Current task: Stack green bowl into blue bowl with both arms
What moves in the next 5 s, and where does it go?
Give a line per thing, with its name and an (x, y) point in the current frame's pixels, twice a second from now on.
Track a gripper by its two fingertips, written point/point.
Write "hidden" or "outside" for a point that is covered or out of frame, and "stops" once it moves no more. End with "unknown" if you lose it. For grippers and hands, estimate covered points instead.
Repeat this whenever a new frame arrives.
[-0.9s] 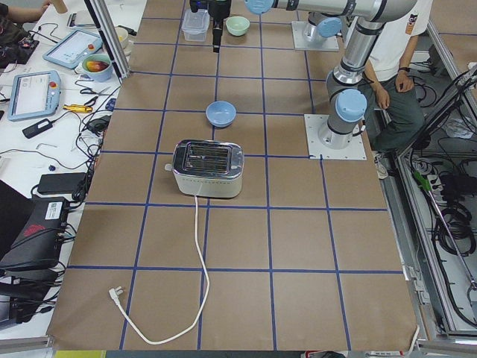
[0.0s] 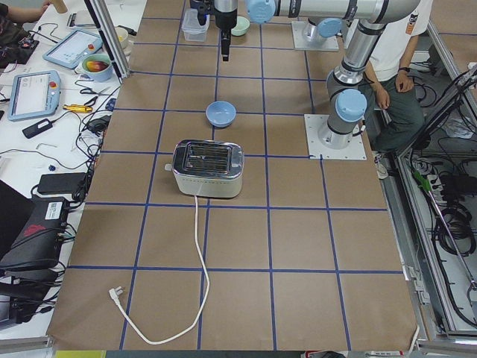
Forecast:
blue bowl: (221, 114) (221, 114) (220, 111) (220, 105) (220, 100) (222, 88) (226, 73) stops
green bowl: (237, 25) (237, 25) (237, 25) (237, 25) (237, 25) hidden hidden hidden hidden (234, 29) (229, 38)
left gripper: (225, 61)/(225, 57) (226, 93)/(226, 88) (225, 103)/(225, 99) (223, 97)/(223, 94) (221, 92)/(221, 89) (223, 80)/(223, 77) (226, 65)/(226, 62) (223, 62)/(223, 59) (218, 61)/(218, 57) (216, 59)/(216, 55) (216, 58)/(216, 54)

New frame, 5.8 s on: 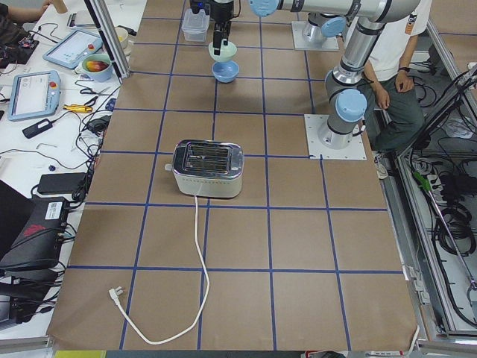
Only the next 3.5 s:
green bowl: (222, 51) (223, 57) (224, 63) (225, 67) stops
right gripper: (225, 45)/(225, 42) (225, 50)/(225, 47) (226, 54)/(226, 51) (225, 54)/(225, 50) (224, 46)/(224, 42) (223, 40)/(223, 37) stops

